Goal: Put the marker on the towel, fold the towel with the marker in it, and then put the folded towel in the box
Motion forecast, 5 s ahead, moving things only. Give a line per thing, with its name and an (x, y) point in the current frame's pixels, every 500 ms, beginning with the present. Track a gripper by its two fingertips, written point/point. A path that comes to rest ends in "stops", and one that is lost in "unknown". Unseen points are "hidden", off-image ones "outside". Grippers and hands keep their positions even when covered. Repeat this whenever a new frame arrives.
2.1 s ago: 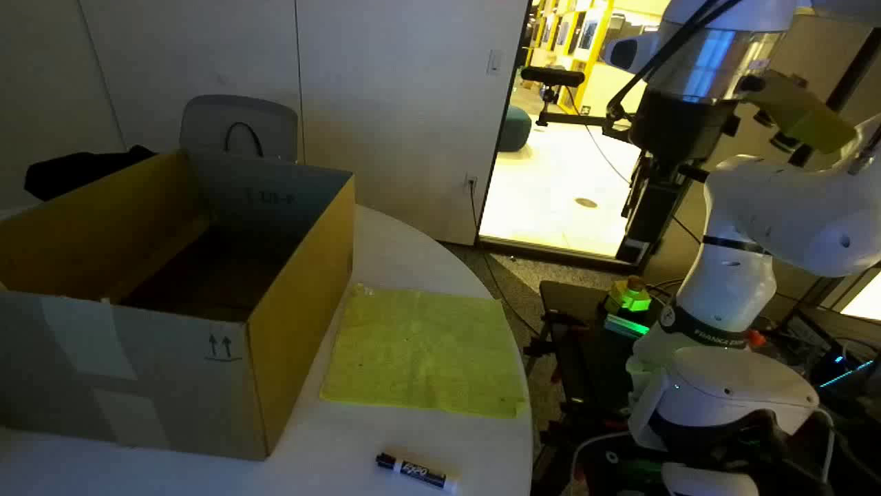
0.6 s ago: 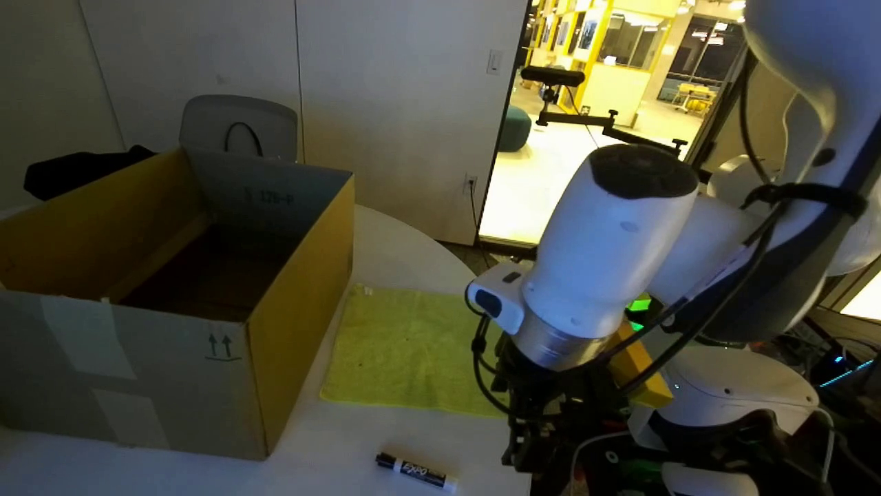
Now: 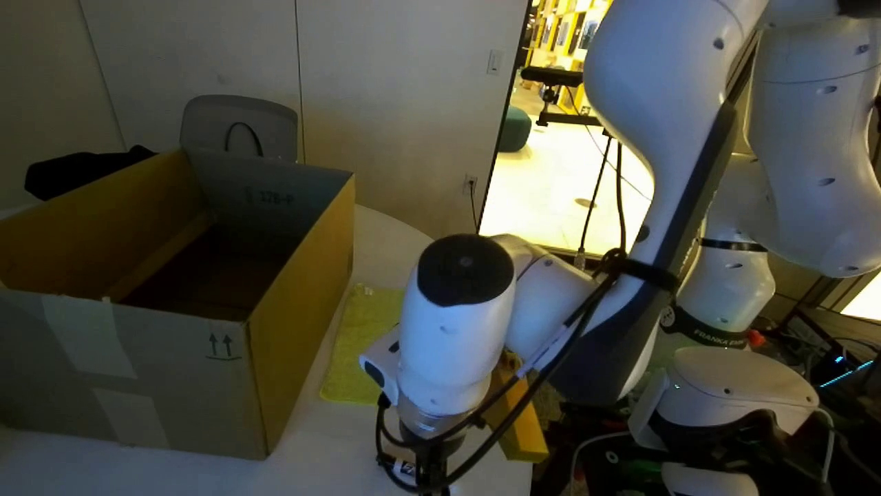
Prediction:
black and white marker: (416, 473) hidden hidden hidden (416, 423) (417, 428) (421, 434) (427, 428) (445, 387) (463, 343) (462, 334)
gripper: (420, 436)/outside (410, 473)/outside (403, 451)/outside (406, 419)/(402, 484) (423, 398)/(417, 454) (437, 414)/(433, 465) (434, 433)/(432, 455) (436, 436)/(435, 451) (455, 389)/(453, 401) (477, 338)/(474, 348) (474, 332)/(471, 342)

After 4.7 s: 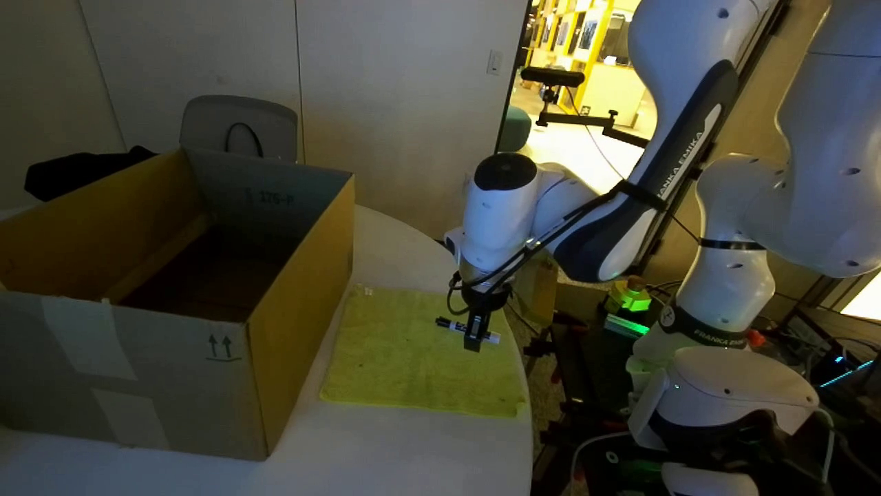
black and white marker: (468, 331) (458, 337) (447, 343) hidden hidden hidden hidden hidden hidden hidden hidden
gripper: (477, 332)/(474, 342) (467, 337)/(465, 347) (455, 339)/(452, 354) (450, 318)/(443, 354) (442, 335)/(441, 378) (448, 381)/(458, 426) (447, 391)/(456, 425) (450, 404)/(453, 413) (454, 374)/(455, 379) (462, 320)/(461, 324) (481, 310)/(477, 319)

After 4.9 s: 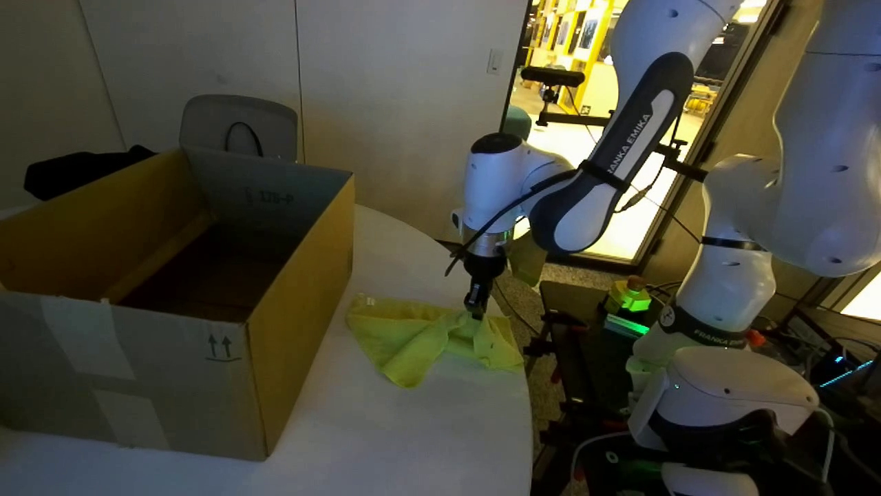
yellow towel: (434, 340) (434, 340) (434, 340) (434, 340) (434, 340) (434, 340) (434, 340) (432, 339) (439, 340) (452, 341) (440, 321)
gripper: (479, 311)/(477, 317) (487, 298)/(475, 320) (497, 288)/(479, 313) (498, 296)/(481, 321) (444, 286)/(429, 313) (403, 301)/(399, 337) (376, 308)/(371, 345) (367, 319)/(363, 343) (371, 336)/(371, 338) (404, 338)/(404, 340) (404, 298)/(404, 299)

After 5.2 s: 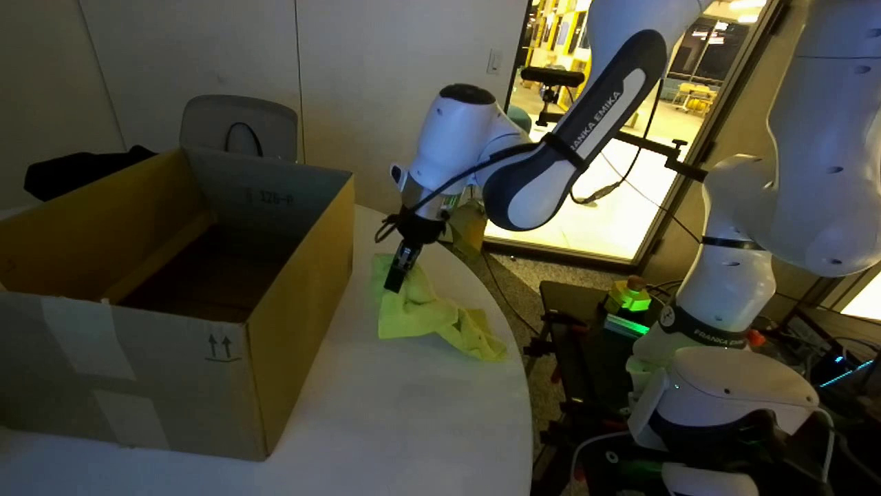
yellow towel: (432, 311) (418, 304) (438, 316) (462, 328) (470, 332) (477, 335) (479, 336) (477, 334) stops
gripper: (397, 282)/(397, 282) (390, 269)/(389, 269) (428, 291)/(427, 291) (474, 319)/(473, 320) (490, 327)/(482, 339) (486, 305)/(468, 334) (485, 312)/(468, 342) (471, 323)/(457, 353) (468, 335)/(460, 361) (464, 346)/(462, 355) (464, 348)/(464, 350)

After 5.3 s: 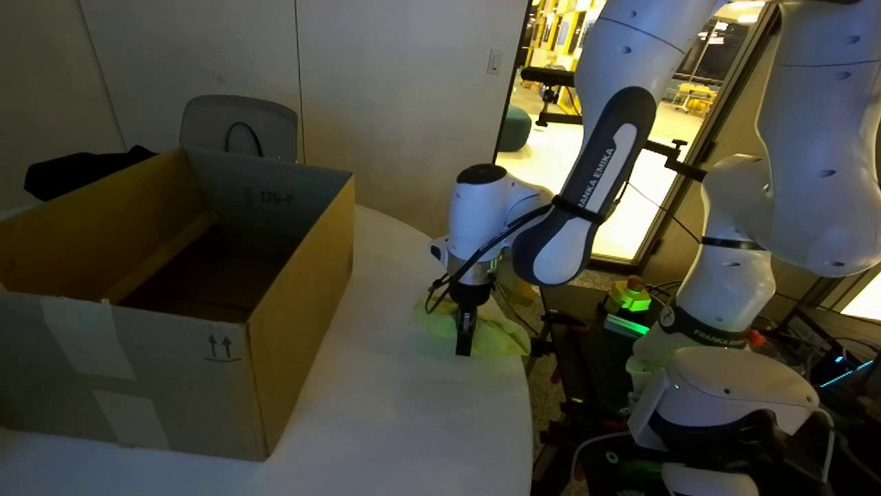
yellow towel: (472, 327) (464, 301) (459, 269) (442, 248) (415, 238) (388, 227) (348, 237) (313, 257) (271, 268) (248, 270) (239, 274)
gripper: (463, 341)/(463, 343) (453, 316)/(453, 318) (447, 284)/(447, 285) (443, 246)/(443, 247) (419, 228)/(419, 230) (374, 243)/(374, 244) (323, 259)/(322, 261) (287, 273)/(285, 274) (261, 286)/(258, 287) (224, 287)/(220, 288) (254, 260)/(251, 262)

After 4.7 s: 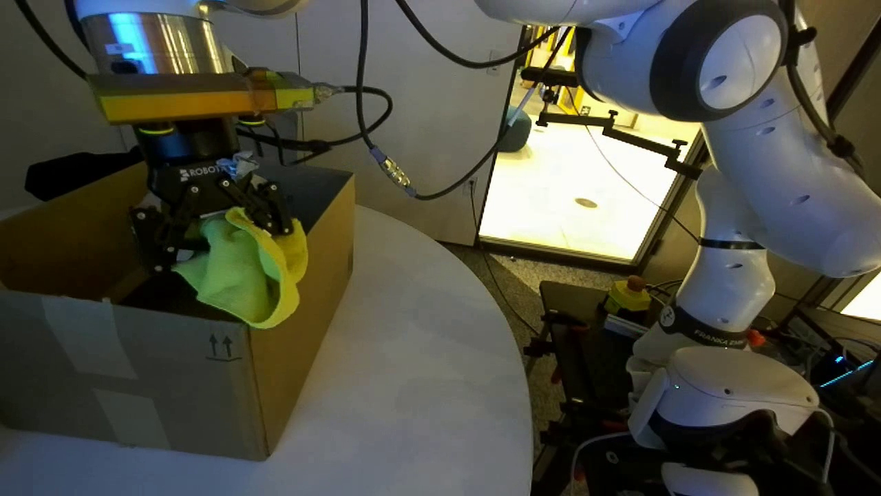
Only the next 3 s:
yellow towel: (244, 267) (235, 280) (227, 292) (220, 302) hidden hidden hidden
gripper: (240, 275)/(237, 277) (245, 253)/(242, 254) (195, 234)/(191, 235) (219, 227)/(174, 242) (249, 183)/(166, 214) (340, 109)/(265, 144) (368, 100)/(299, 130)

